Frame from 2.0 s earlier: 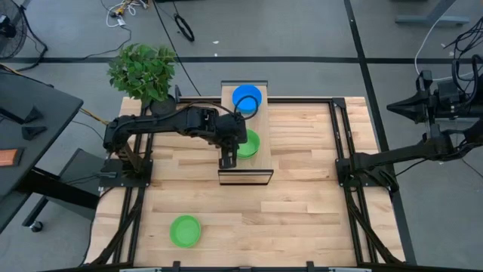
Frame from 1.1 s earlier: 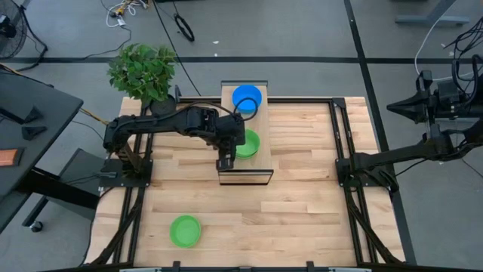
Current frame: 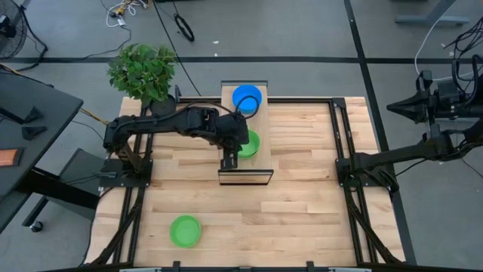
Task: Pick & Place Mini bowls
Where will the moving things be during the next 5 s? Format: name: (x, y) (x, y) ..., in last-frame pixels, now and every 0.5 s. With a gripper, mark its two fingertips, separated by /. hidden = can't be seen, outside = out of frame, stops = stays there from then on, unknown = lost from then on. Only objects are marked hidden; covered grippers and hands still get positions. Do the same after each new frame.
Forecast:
robot's left gripper: (242, 150)/(242, 150) (243, 147)/(243, 147) (237, 149)/(237, 149) (238, 151)/(238, 151) (239, 151)/(239, 151) (230, 151)/(230, 151) (215, 182)/(215, 182) (209, 209)/(209, 209) (189, 214)/(189, 214) (176, 211)/(176, 211) (175, 210)/(175, 211)

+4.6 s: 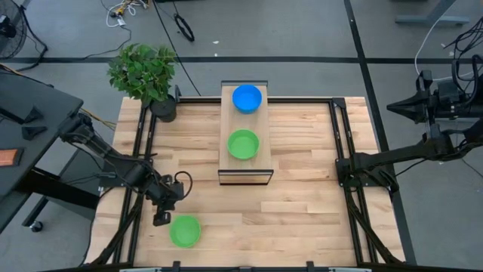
robot's left gripper: (174, 211)/(174, 211) (175, 211)/(175, 211) (175, 216)/(175, 216) (176, 218)/(176, 218) (174, 216)/(178, 222) (176, 216)/(181, 224) (177, 218)/(182, 226) (176, 218)/(180, 225) (177, 219)/(179, 224) stops

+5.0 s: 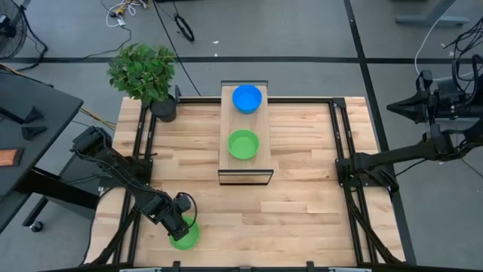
green mini bowl: (184, 233) (189, 232) (201, 226) (225, 202) (236, 173) (238, 147) (239, 122) (239, 118) (243, 122) (245, 132) (245, 138)
robot's left gripper: (178, 222)/(178, 223) (178, 222)/(178, 222) (194, 215)/(194, 215) (219, 193)/(219, 193) (232, 142)/(232, 142) (230, 117)/(230, 117) (228, 110)/(228, 110) (225, 107)/(225, 107) (231, 114)/(231, 114) (234, 125)/(234, 125) (233, 130)/(233, 130)

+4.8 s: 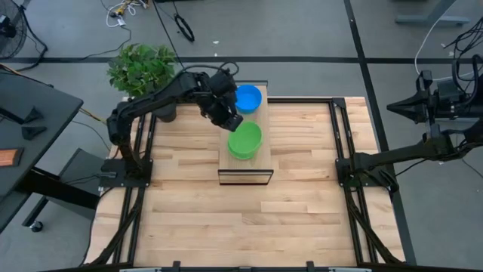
robot's left gripper: (234, 130)/(234, 130) (232, 132)/(232, 132) (232, 132)/(232, 132) (231, 132)/(231, 132) (231, 130)/(234, 132) (232, 132)/(234, 134) (231, 130)/(234, 133) (232, 132)/(236, 138) (230, 121)/(232, 128) (242, 116)/(241, 123) (243, 121)/(243, 121)

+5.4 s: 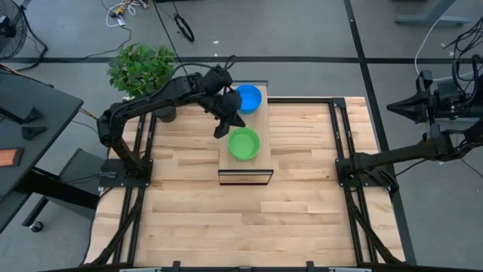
robot's left gripper: (245, 126)/(244, 126) (243, 132)/(243, 133) (240, 134)/(240, 134) (235, 135)/(235, 135) (233, 134)/(233, 134) (233, 133)/(233, 133) (240, 128)/(240, 128) stops

